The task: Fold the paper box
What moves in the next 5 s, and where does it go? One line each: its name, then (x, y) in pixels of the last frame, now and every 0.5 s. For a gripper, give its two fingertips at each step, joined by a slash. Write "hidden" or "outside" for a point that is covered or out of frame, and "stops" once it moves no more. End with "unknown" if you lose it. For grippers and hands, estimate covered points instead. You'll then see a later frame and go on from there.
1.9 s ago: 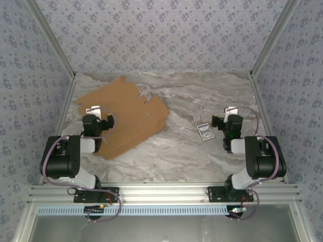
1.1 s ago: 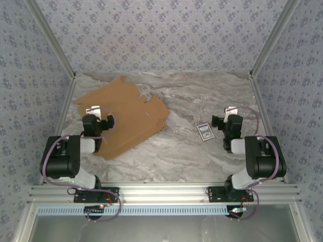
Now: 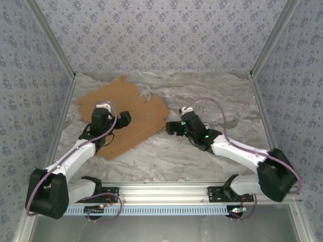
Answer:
brown cardboard box blank: (122, 116) (122, 116) (123, 114) (130, 111) (137, 107) (144, 104) (140, 95) (146, 99) (148, 98) (149, 98) (152, 98)
robot's left gripper: (113, 118)/(127, 114) (113, 121)/(128, 116) (112, 120)/(127, 115) (119, 79)/(136, 83) (139, 65)/(151, 83) (151, 77)/(152, 81) (142, 78)/(143, 78) (133, 74)/(133, 74) (131, 70)/(132, 71) (128, 61)/(133, 67) (114, 63)/(126, 77)
robot's right gripper: (169, 123)/(185, 121) (158, 124)/(166, 125) (162, 122)/(162, 122) (177, 90)/(177, 89) (182, 90)/(182, 89) (182, 91)/(182, 91) (189, 93)/(197, 80) (187, 88)/(194, 73) (188, 84)/(189, 81) (189, 83)/(189, 83) (192, 89)/(192, 88)

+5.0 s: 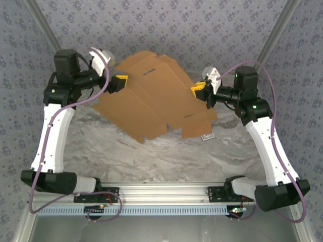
brown cardboard box blank: (152, 98) (154, 98) (156, 98) (158, 100) (160, 103) (163, 110) (165, 126) (161, 129) (164, 130) (164, 126) (161, 130)
robot's left gripper: (115, 63)/(127, 76) (118, 80)/(127, 91) (125, 85)/(126, 86) (128, 88)/(128, 89) (132, 92)/(132, 92) (135, 99)/(135, 99) (138, 119)/(138, 119) (126, 123)/(133, 121) (126, 116)/(138, 116) (151, 123)/(157, 123) (159, 123)/(163, 123)
robot's right gripper: (192, 89)/(192, 88) (193, 89)/(193, 88) (193, 84)/(194, 84) (193, 76)/(193, 75) (196, 72)/(196, 72) (191, 77)/(192, 77) (185, 95)/(185, 94) (180, 99)/(180, 99) (180, 99)/(181, 99) (181, 96)/(182, 96) (181, 100)/(181, 100)

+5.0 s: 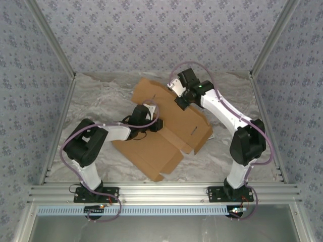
robot's left gripper: (159, 123)/(163, 123) (160, 124)/(162, 124) (161, 123)/(161, 123) (159, 121)/(159, 121) (159, 119)/(159, 119) (157, 119)/(158, 119) (147, 121)/(151, 120) (138, 123)/(143, 122) (137, 128)/(142, 126) (137, 126)/(142, 124) (116, 111)/(125, 108)
robot's right gripper: (181, 100)/(181, 100) (181, 101)/(181, 100) (180, 102)/(180, 102) (169, 104)/(169, 104) (163, 107)/(163, 106) (165, 102)/(165, 102) (162, 98)/(162, 98) (166, 96)/(166, 95) (165, 98)/(165, 97) (164, 98)/(164, 98) (165, 96)/(165, 95)

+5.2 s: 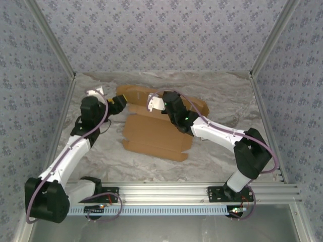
robot's left gripper: (114, 100)/(124, 97) (125, 90)/(135, 88) (131, 90)/(140, 89) (136, 89)/(142, 87) (131, 90)/(140, 88) (134, 93)/(142, 91) (137, 90)/(142, 88) (138, 91)/(142, 89) (124, 94)/(133, 90) (124, 115)/(134, 115) (124, 103)/(136, 106)
robot's right gripper: (165, 93)/(165, 93) (164, 94)/(164, 94) (164, 94)/(164, 94) (164, 95)/(164, 94) (163, 95)/(163, 94) (163, 94)/(163, 94) (162, 93)/(162, 93) (163, 95)/(164, 94) (166, 96)/(166, 95) (170, 88)/(171, 88) (175, 93)/(176, 93)

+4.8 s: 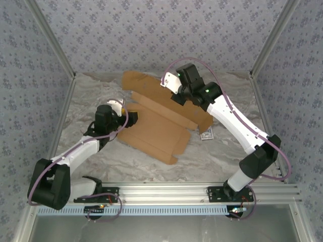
robot's left gripper: (124, 110)/(136, 112) (126, 101)/(138, 104) (132, 103)/(142, 105) (140, 105)/(146, 106) (144, 106)/(150, 108) (144, 105)/(151, 107) (142, 108)/(149, 110) (125, 110)/(134, 109) (108, 114)/(118, 110) (98, 107)/(108, 101) (103, 107)/(112, 101)
robot's right gripper: (175, 90)/(175, 89) (175, 94)/(176, 94) (175, 94)/(175, 94) (174, 95)/(175, 95) (173, 96)/(174, 95) (173, 96)/(173, 96) (176, 94)/(176, 93) (177, 92)/(177, 91) (170, 89)/(171, 89) (167, 90)/(167, 90) (168, 91)/(168, 91)

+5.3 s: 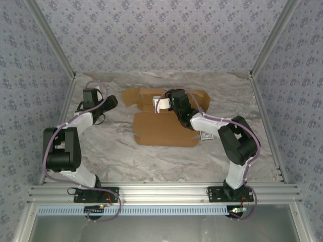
robot's left gripper: (105, 105)/(114, 100) (104, 102)/(115, 99) (109, 95)/(120, 94) (124, 96)/(132, 98) (129, 97)/(135, 100) (133, 99)/(137, 103) (134, 98)/(138, 104) (120, 95)/(126, 101) (119, 92)/(126, 97) (131, 93)/(135, 99) (136, 97)/(139, 102)

